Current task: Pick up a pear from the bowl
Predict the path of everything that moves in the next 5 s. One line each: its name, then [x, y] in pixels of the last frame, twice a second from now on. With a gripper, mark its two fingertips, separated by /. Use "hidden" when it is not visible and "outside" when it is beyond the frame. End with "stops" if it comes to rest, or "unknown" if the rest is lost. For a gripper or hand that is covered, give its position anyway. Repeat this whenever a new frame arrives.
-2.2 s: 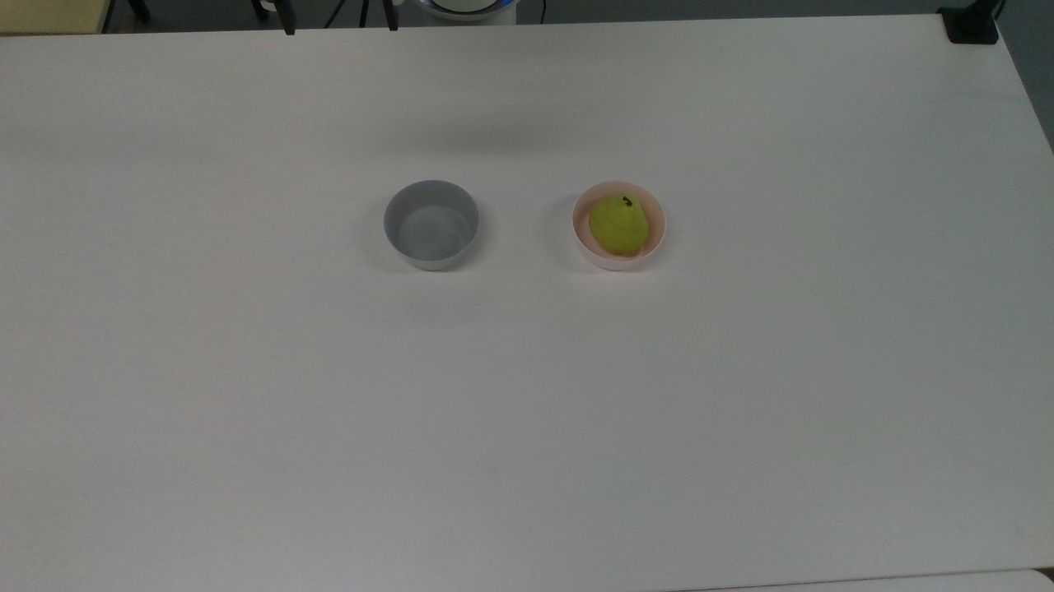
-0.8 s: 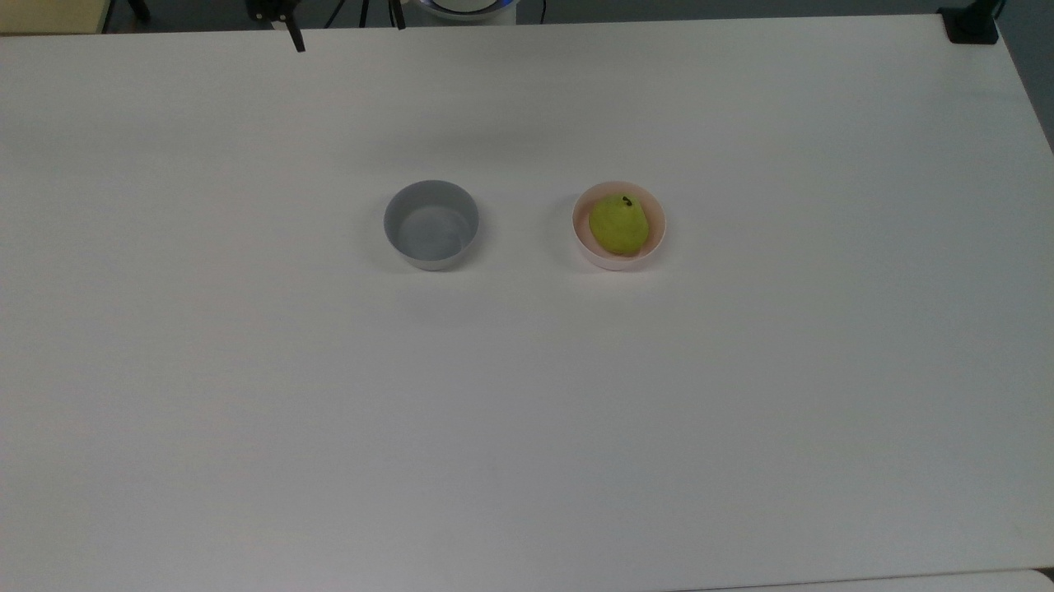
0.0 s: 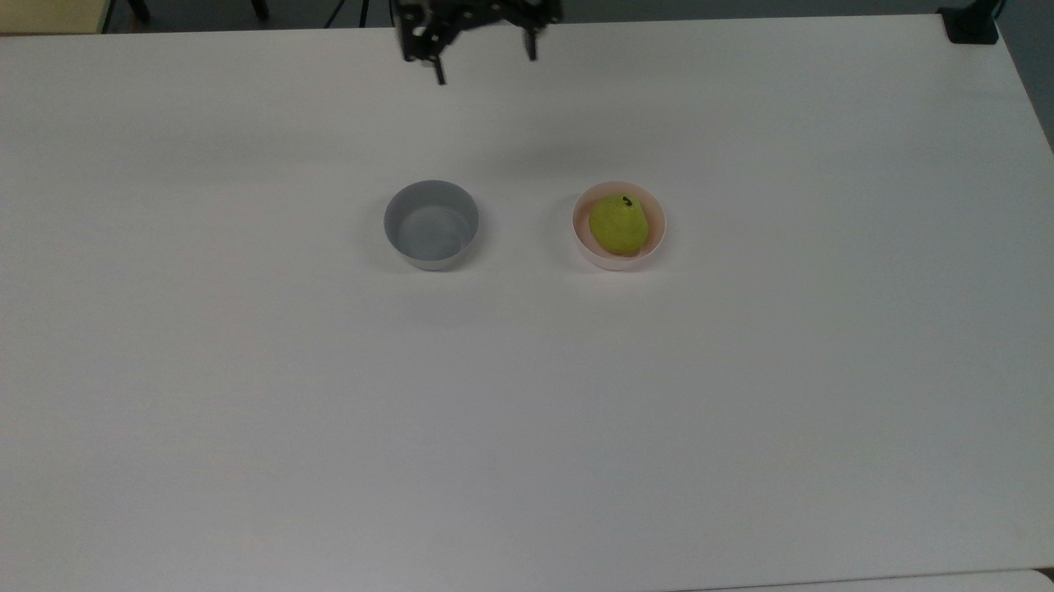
green pear: [619, 225] [619, 225] [619, 225] [619, 225] [619, 226] [616, 222] [596, 193] [534, 127] [456, 89] [376, 66] [303, 85]
gripper: [441, 87]/[529, 69] [553, 166]/[635, 156] [583, 211]/[659, 201] [600, 234]/[671, 226] [609, 243]/[653, 238] [610, 242]/[652, 237] [584, 210]/[630, 207] [520, 138]/[570, 133] [436, 70]/[490, 64] [346, 59]/[400, 51] [258, 68]/[313, 59]

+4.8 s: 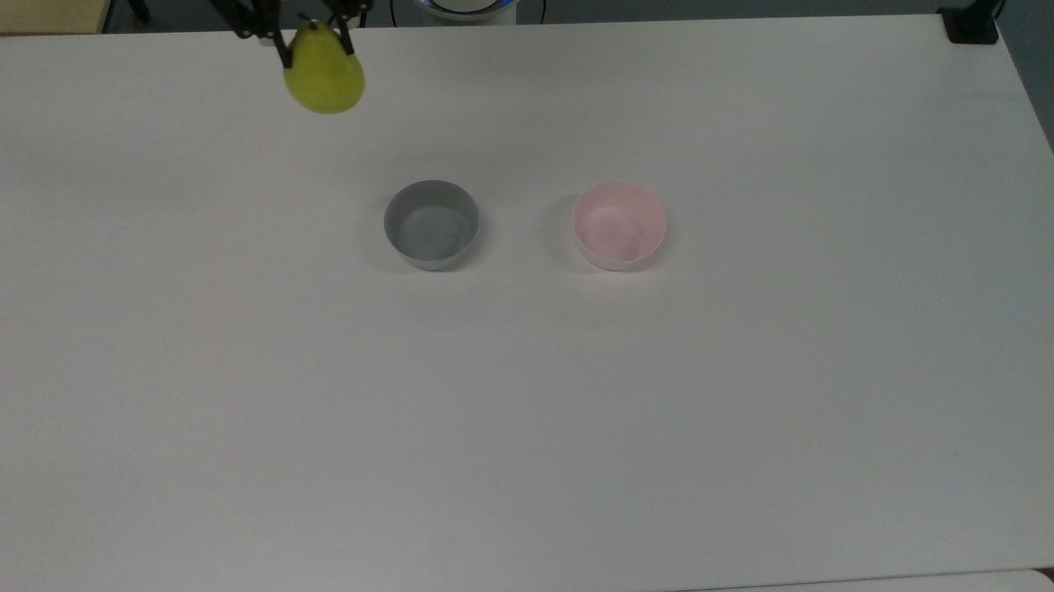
green pear: [323, 69] [267, 113] [252, 166] [259, 207] [272, 236] [278, 249] stops
gripper: [287, 64]/[342, 54] [228, 98]/[281, 91] [221, 158]/[270, 154] [233, 202]/[278, 199] [246, 233]/[288, 230] [254, 245]/[296, 242] [238, 242]/[300, 238] [215, 196]/[293, 190] [202, 114]/[286, 114] [241, 54]/[327, 60] [308, 57]/[399, 58]

